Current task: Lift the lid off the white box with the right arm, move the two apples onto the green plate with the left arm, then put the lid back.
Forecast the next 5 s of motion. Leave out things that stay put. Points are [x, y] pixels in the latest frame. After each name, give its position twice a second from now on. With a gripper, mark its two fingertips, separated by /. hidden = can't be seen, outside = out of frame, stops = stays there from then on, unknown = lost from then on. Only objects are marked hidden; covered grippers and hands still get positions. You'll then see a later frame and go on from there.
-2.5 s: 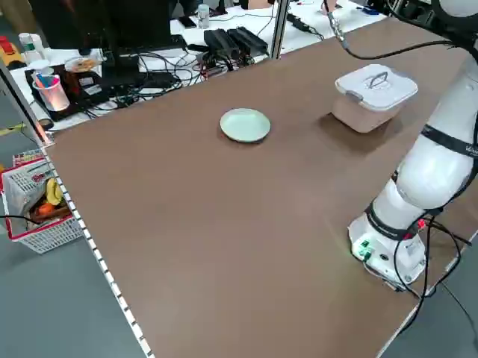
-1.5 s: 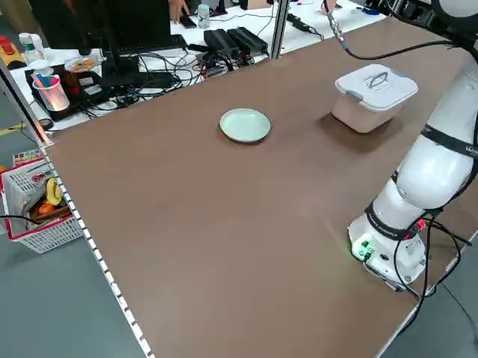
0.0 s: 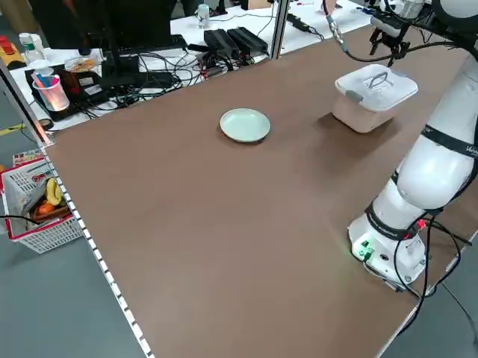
white box lid with handle: [376, 86] [376, 86] [376, 86] [376, 86] [376, 86] [376, 85] [377, 80] [380, 61] [384, 46] [392, 44] [398, 43]
right gripper: [372, 54]/[389, 66] [371, 59]/[388, 70] [369, 64]/[387, 74] [368, 69]/[385, 78] [374, 73]/[382, 78] [379, 75]/[382, 77] [382, 70]/[385, 72] [387, 51]/[390, 54] [391, 36]/[394, 38] [397, 35]/[400, 37] [402, 33]/[405, 36]

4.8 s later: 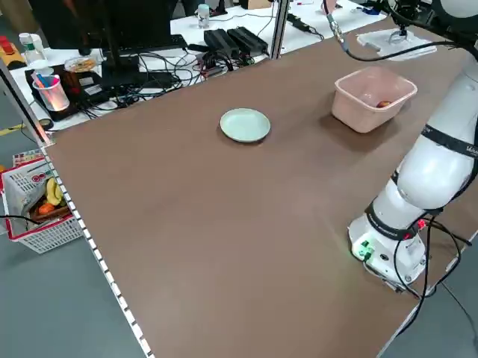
white box lid with handle: [397, 43] [399, 43] [401, 42] [404, 42] [406, 42] [408, 42] hidden hidden hidden hidden hidden
left gripper: outside outside outside [344, 25]/[370, 23] [356, 39]/[380, 38] [369, 53]/[390, 50] [374, 70]/[392, 65] [375, 89]/[390, 83] [381, 100]/[396, 94] [381, 105]/[396, 100] [380, 108]/[393, 104]
right gripper: [401, 34]/[404, 36] [403, 33]/[406, 35] [406, 33]/[409, 35] [408, 32]/[411, 34] [409, 32]/[412, 34] [411, 32]/[414, 34] stops

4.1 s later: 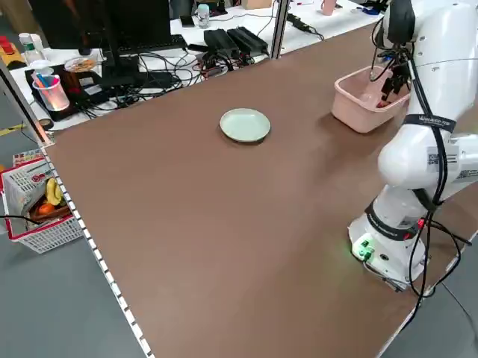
dark red apple: [384, 110] [384, 110] [384, 110] [382, 107] [371, 92] [360, 77] [330, 77] [271, 98] [236, 114] [235, 121] [235, 121]
left gripper: [382, 102]/[397, 96] [381, 105]/[395, 100] [379, 109]/[393, 105] [376, 108]/[389, 105] [364, 92]/[379, 90] [353, 76]/[369, 74] [323, 75]/[340, 73] [263, 96]/[282, 94] [227, 111]/[247, 110] [234, 112]/[255, 112] [277, 92]/[297, 92]

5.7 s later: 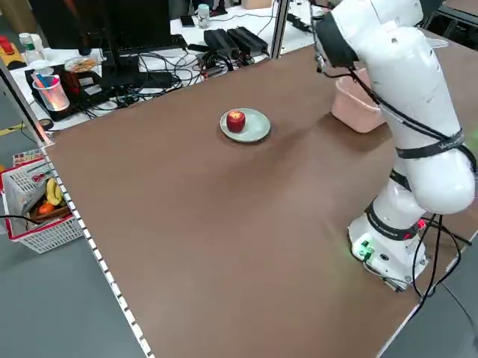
white box lid with handle: [413, 42] [412, 42] [410, 42] [409, 42] [408, 42] [407, 42] [406, 42] [405, 43] [405, 46] [403, 49] [400, 57]
red-yellow apple: hidden hidden hidden hidden hidden hidden hidden [365, 95] [321, 89] [284, 88] [272, 102]
left gripper: [336, 64]/[356, 64] [353, 83]/[370, 80] [365, 98]/[379, 95] [370, 109]/[382, 105] [368, 113]/[383, 110] [368, 114]/[383, 111] [367, 111]/[382, 107] [357, 95]/[373, 91] [313, 89]/[330, 85] [275, 86]/[293, 83] [263, 100]/[281, 97]
right gripper: [414, 32]/[417, 34] [413, 33]/[416, 35] [412, 33]/[415, 35] [411, 33]/[414, 35] [410, 33]/[413, 35] [409, 33]/[412, 35] [408, 33]/[411, 35] [408, 33]/[411, 36] [406, 36]/[409, 38] [405, 39]/[408, 42] [403, 46]/[406, 48]

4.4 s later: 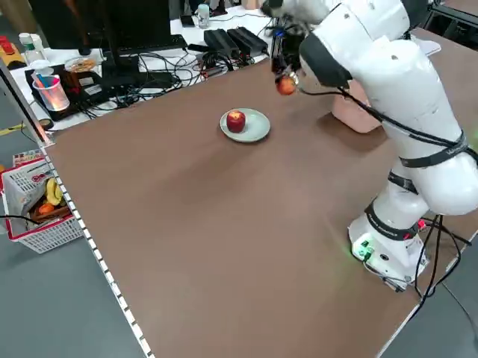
white box lid with handle: [404, 48] [401, 55] [397, 63] hidden hidden hidden hidden [387, 79] [383, 81] [380, 83] [378, 85]
red-yellow apple: [286, 85] [274, 99] [262, 114] [258, 119] stops
left gripper: [278, 84]/[295, 81] [265, 97]/[283, 94] [253, 110]/[271, 108] [247, 103]/[265, 101] [245, 81]/[261, 80] [244, 60]/[260, 59] [246, 40]/[267, 38] [249, 24]/[273, 21] [252, 22]/[277, 20] [256, 21]/[281, 19] [257, 21]/[282, 19]
right gripper: [406, 38]/[409, 40] [403, 45]/[406, 47] [401, 52]/[404, 54] [399, 56]/[402, 59] [397, 59]/[400, 62] [396, 62]/[399, 65] [394, 65]/[397, 67] [392, 67]/[395, 69] [389, 69]/[392, 72] [387, 72]/[390, 74] [385, 74]/[388, 76]

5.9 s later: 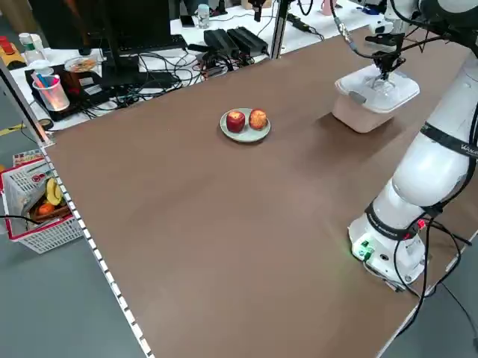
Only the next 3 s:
left gripper: [258, 22]/[283, 19] [254, 22]/[279, 19] [253, 19]/[278, 16] [252, 15]/[277, 12] [253, 14]/[278, 10] stops
right gripper: [383, 78]/[386, 80] [372, 75]/[388, 81] [373, 59]/[389, 65] [374, 42]/[391, 48] outside outside outside

